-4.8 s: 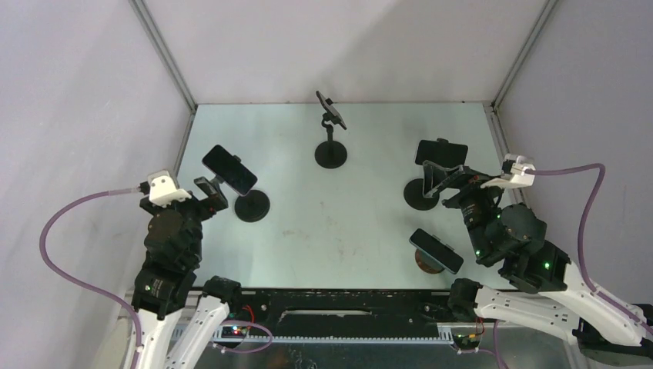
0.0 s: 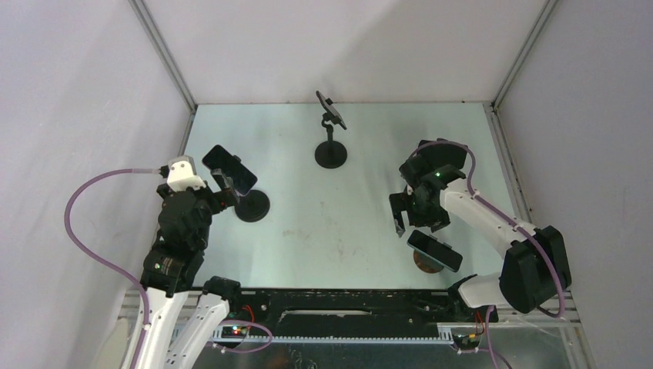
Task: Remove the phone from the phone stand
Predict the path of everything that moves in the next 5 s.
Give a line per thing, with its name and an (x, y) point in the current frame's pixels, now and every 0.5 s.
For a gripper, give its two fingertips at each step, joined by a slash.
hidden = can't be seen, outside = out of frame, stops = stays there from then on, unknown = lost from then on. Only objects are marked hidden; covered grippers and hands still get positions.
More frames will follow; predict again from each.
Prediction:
robot's right gripper: (400, 234)/(431, 230) (398, 236)/(427, 229) (396, 238)/(424, 226) (388, 240)/(409, 220) (390, 240)/(410, 222) (392, 245)/(411, 227) (394, 248)/(413, 230) (395, 244)/(414, 223) (408, 241)/(429, 219) (404, 241)/(424, 219) (374, 205)/(397, 181)

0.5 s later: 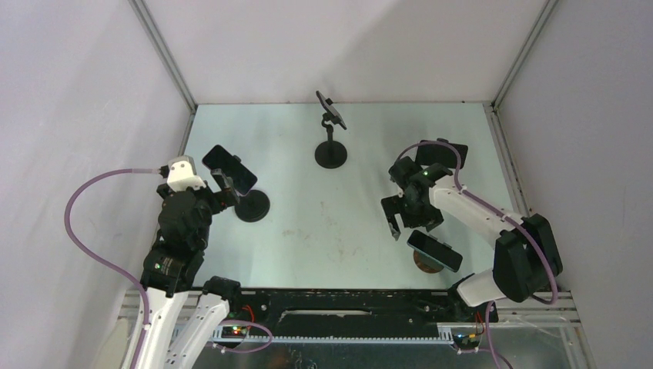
robot's right gripper: (397, 237)/(426, 229) (396, 237)/(423, 224) (388, 241)/(409, 221) (391, 241)/(411, 222) (392, 246)/(412, 228) (394, 247)/(414, 230) (396, 242)/(415, 221) (408, 241)/(429, 220) (401, 239)/(421, 216) (370, 203)/(393, 179) (347, 196)/(371, 171)

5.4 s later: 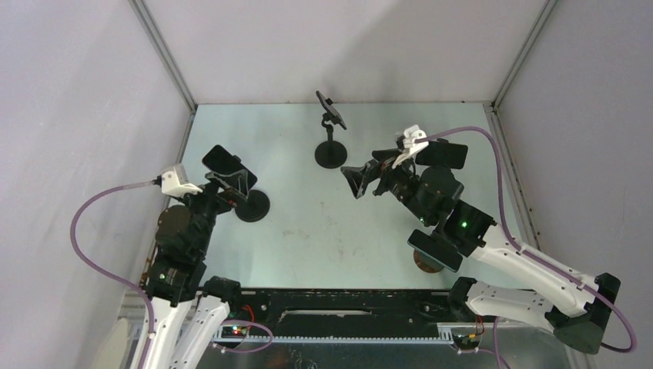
robot's left gripper: (219, 179)/(244, 170) (245, 163)/(257, 154) (272, 155)/(280, 149) (293, 149)/(300, 147) (317, 145)/(318, 145) (332, 146)/(331, 148) (349, 145)/(344, 147) (350, 141)/(344, 144) (346, 143)/(342, 145) (326, 139)/(333, 145) (264, 151)/(289, 147)
robot's right gripper: (342, 166)/(371, 152) (351, 135)/(376, 134) (342, 124)/(364, 125) (343, 125)/(365, 125) (365, 120)/(386, 122) (387, 130)/(405, 135) (408, 130)/(425, 134) (404, 128)/(423, 132) (376, 112)/(402, 115) (370, 105)/(403, 98) (385, 148)/(416, 126)

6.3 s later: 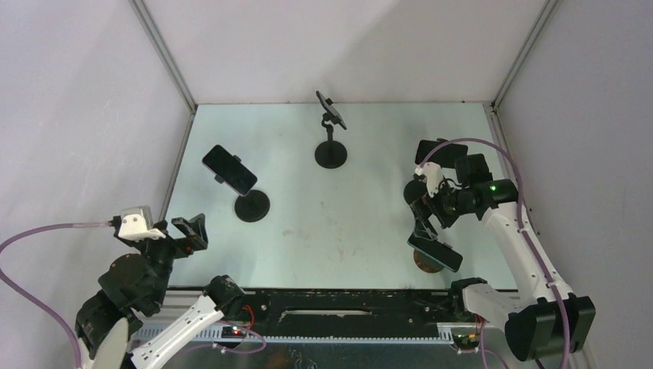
robot's left gripper: (166, 219)/(201, 213) (174, 216)/(209, 213) (172, 209)/(207, 207) (178, 205)/(214, 205) (174, 206)/(210, 206) (172, 206)/(209, 206) (172, 200)/(210, 197) (192, 191)/(229, 188) (206, 196)/(238, 191) (210, 195)/(242, 190) (211, 195)/(243, 190)
robot's right gripper: (415, 233)/(433, 213) (413, 234)/(429, 217) (412, 233)/(428, 218) (410, 236)/(425, 220) (410, 237)/(425, 221) (409, 237)/(422, 220) (406, 241)/(418, 224) stops

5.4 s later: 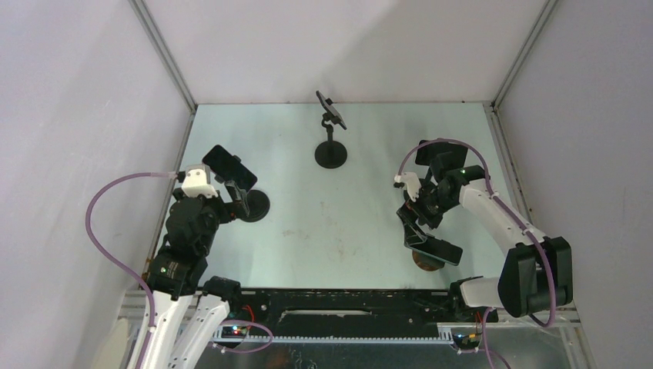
teal smartphone with black screen: (437, 248) (436, 248) (436, 249) (436, 249) (436, 249) (436, 249) (436, 249) (435, 246) (431, 243) (427, 237) (417, 229)
robot's right gripper: (406, 242)/(418, 223) (407, 240)/(419, 220) (406, 244)/(417, 225) (407, 245)/(419, 226) (406, 248)/(417, 231) (408, 250)/(418, 233) (410, 251)/(419, 237) (410, 248)/(418, 234) (407, 241)/(416, 227) (402, 235)/(410, 220) (396, 227)/(406, 211)

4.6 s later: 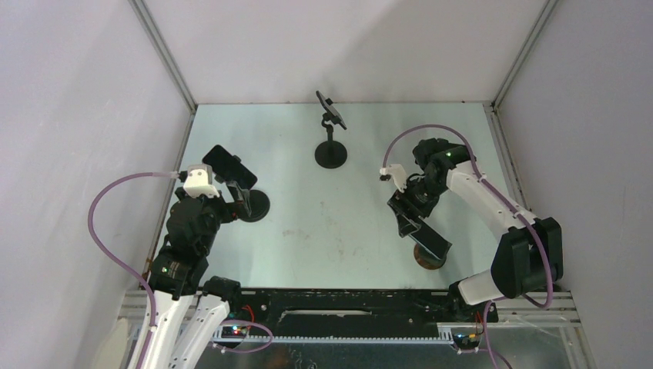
teal smartphone with black screen: (426, 236) (416, 227) (400, 220) (379, 222) (362, 223) stops
robot's left gripper: (215, 193)/(246, 190) (215, 193)/(246, 190) (216, 193)/(247, 190) (216, 193)/(247, 190) (216, 193)/(247, 190) (218, 193)/(249, 190) (223, 194)/(254, 192) (222, 194)/(253, 192) (219, 177)/(246, 168) (288, 156)/(314, 150) (324, 141)/(347, 137)
robot's right gripper: (401, 234)/(410, 219) (395, 226)/(405, 210) (384, 218)/(393, 201) (379, 213)/(379, 212) (377, 214)/(378, 213) (380, 210)/(382, 209) (384, 198)/(388, 192) (383, 184)/(394, 173) (377, 153)/(399, 139) (367, 113)/(396, 106) (371, 98)/(398, 99)

